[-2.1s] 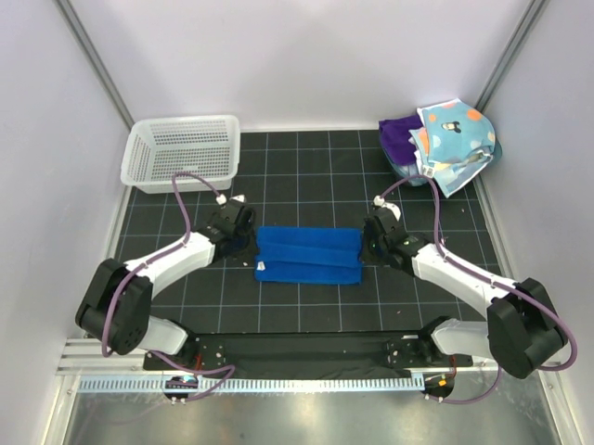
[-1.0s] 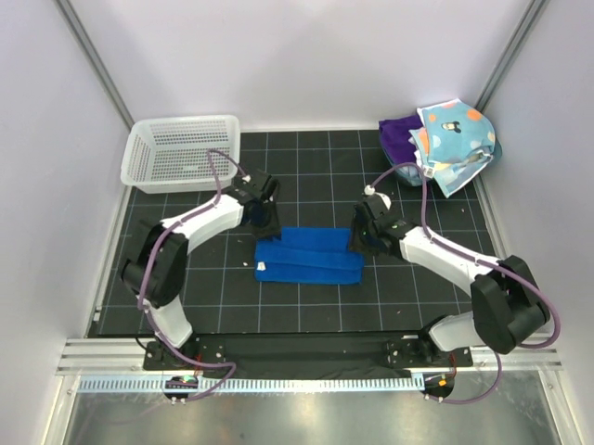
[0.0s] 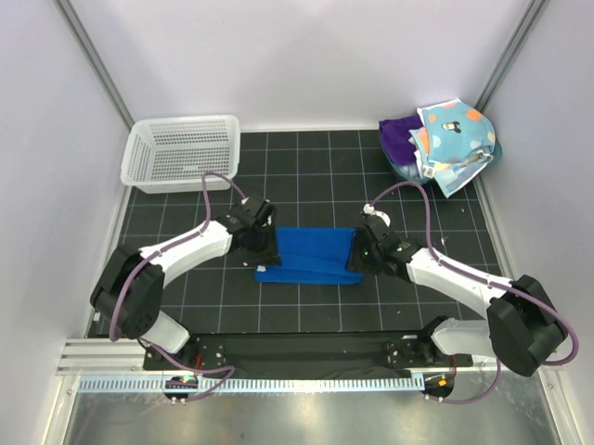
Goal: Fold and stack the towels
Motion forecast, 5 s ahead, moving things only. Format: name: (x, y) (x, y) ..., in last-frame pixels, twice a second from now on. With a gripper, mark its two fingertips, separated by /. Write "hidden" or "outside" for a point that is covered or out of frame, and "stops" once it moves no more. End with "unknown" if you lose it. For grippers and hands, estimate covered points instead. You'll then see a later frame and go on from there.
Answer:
blue towel: (309, 256) (309, 256) (309, 256) (308, 256) (308, 256) (308, 256) (310, 256) (298, 229) (276, 182) (260, 163) (233, 146)
robot's left gripper: (275, 264)/(280, 263) (280, 241)/(286, 240) (281, 250)/(287, 249) (262, 271)/(271, 269) (246, 253)/(266, 245) (252, 257)/(272, 249) (272, 257)/(282, 254) (273, 218)/(273, 218) (240, 167)/(240, 167) (245, 137)/(245, 137) (208, 123)/(208, 123)
robot's right gripper: (346, 266)/(356, 268) (348, 277)/(357, 278) (349, 279)/(358, 280) (348, 277)/(358, 278) (335, 261)/(345, 262) (326, 266)/(335, 267) (325, 266)/(334, 266) (325, 248)/(334, 248) (330, 250)/(340, 250) (330, 256)/(339, 255) (332, 261)/(342, 260)

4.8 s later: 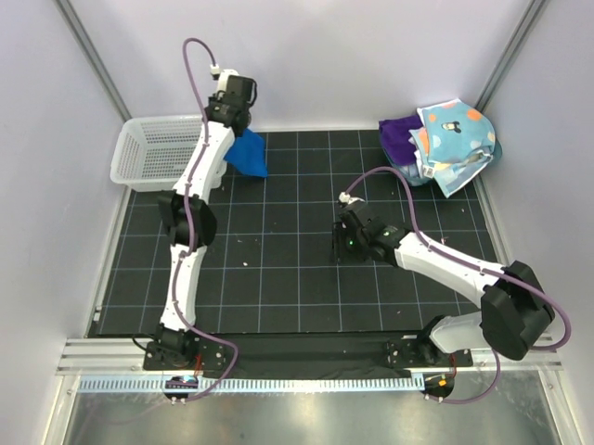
blue towel: (240, 148) (216, 142) (213, 142) (208, 141) (198, 141) (190, 144) (181, 149) (171, 155) (165, 159) stops
robot's left gripper: (219, 125)/(219, 125) (186, 129)/(186, 129) (183, 141)/(183, 141) (179, 135)/(179, 135) (168, 136)/(168, 136) (158, 141)/(158, 141) (134, 143)/(151, 143) (130, 145)/(154, 142) (168, 147)/(193, 142) (226, 167)/(254, 163) (255, 213)/(285, 214)
robot's right gripper: (332, 259)/(341, 258) (333, 262)/(342, 261) (333, 266)/(343, 265) (333, 266)/(342, 266) (333, 269)/(343, 268) (334, 272)/(343, 271) (331, 272)/(340, 271) (327, 273)/(336, 272) (326, 265)/(335, 264) (329, 231)/(340, 230) (386, 177)/(397, 180)

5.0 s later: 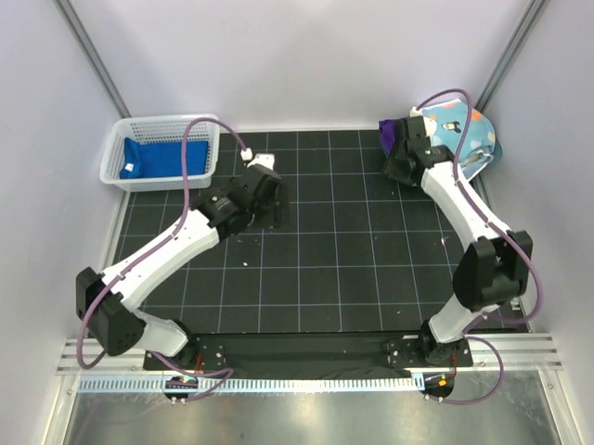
light blue polka-dot towel: (453, 145) (453, 145) (454, 145) (455, 145) (456, 145) (456, 145) (456, 146) (449, 148) (349, 179) (315, 248) (312, 248)
robot's left gripper: (256, 216)/(285, 218) (251, 244)/(280, 251) (249, 243)/(279, 251) (250, 244)/(279, 251) (250, 244)/(279, 251) (250, 244)/(279, 251) (250, 245)/(279, 252) (250, 245)/(279, 252) (243, 240)/(273, 246) (256, 265)/(283, 266) (280, 269)/(305, 270)
robot's right gripper: (390, 173)/(401, 176) (420, 140)/(429, 145) (422, 149)/(430, 154) (426, 141)/(436, 146) (431, 143)/(441, 148) (433, 147)/(438, 150) (442, 141)/(443, 141) (441, 123)/(442, 123) (339, 171)/(339, 171) (341, 237)/(356, 238) (353, 250)/(370, 253)

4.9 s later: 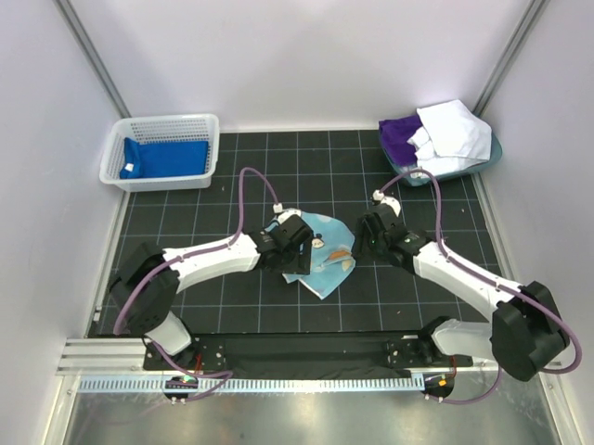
light blue polka-dot towel: (312, 248) (312, 248) (311, 248) (310, 248) (311, 250) (314, 253) (311, 232) (298, 151) (296, 175) (294, 223) (296, 241)
robot's left gripper: (280, 268)/(305, 270) (279, 272)/(302, 274) (287, 272)/(291, 272) (288, 273)/(289, 273) (288, 275)/(289, 275) (292, 260)/(292, 260) (283, 197)/(283, 197) (267, 85)/(268, 85) (270, 177)/(270, 177) (264, 285)/(265, 285) (253, 300)/(263, 295)
robot's right gripper: (353, 250)/(370, 252) (347, 251)/(363, 253) (347, 247)/(362, 250) (346, 248)/(361, 250) (352, 252)/(354, 252) (355, 234)/(355, 234) (350, 180)/(351, 180) (352, 70)/(353, 70) (354, 178)/(354, 178) (346, 298)/(346, 298) (350, 304)/(352, 304)

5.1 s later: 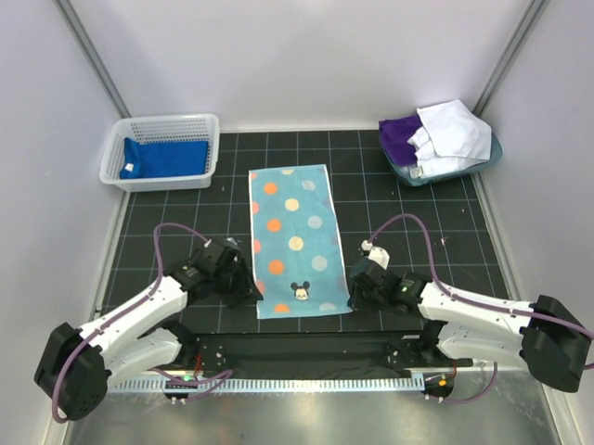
light blue polka-dot towel: (297, 243) (297, 243) (297, 243) (297, 242) (296, 241) (297, 240) (298, 236) (299, 231) (301, 244) (301, 260) (302, 264)
robot's left gripper: (251, 302)/(261, 297) (252, 267)/(264, 263) (245, 178)/(259, 174) (247, 177)/(261, 175) (243, 176)/(257, 174) (252, 174)/(256, 173) (257, 174)/(257, 174) (257, 158)/(257, 158) (263, 189)/(263, 189) (258, 236)/(258, 236) (264, 246)/(264, 246)
robot's right gripper: (349, 303)/(353, 304) (336, 268)/(350, 268) (319, 176)/(329, 178) (314, 164)/(325, 165) (317, 166)/(328, 166) (322, 167)/(325, 167) (327, 167)/(327, 167) (333, 145)/(334, 145) (343, 181)/(343, 181) (345, 234)/(345, 234) (349, 249)/(349, 249)

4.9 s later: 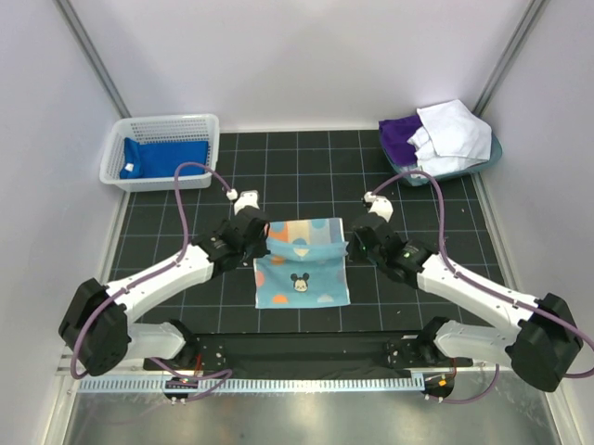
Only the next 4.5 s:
robot's left gripper: (264, 244)/(264, 244) (259, 255)/(260, 255) (258, 270)/(259, 270) (259, 274)/(261, 274) (260, 277)/(262, 277) (260, 278)/(262, 278) (260, 277)/(262, 277) (263, 272)/(265, 272) (259, 282)/(267, 282) (256, 272)/(270, 271)
robot's right gripper: (349, 248)/(349, 248) (348, 265)/(349, 265) (349, 273)/(350, 273) (350, 275)/(351, 275) (344, 276)/(351, 276) (338, 276)/(345, 276) (342, 275)/(342, 275) (343, 265)/(344, 265) (346, 277)/(349, 277) (342, 276)/(349, 276)

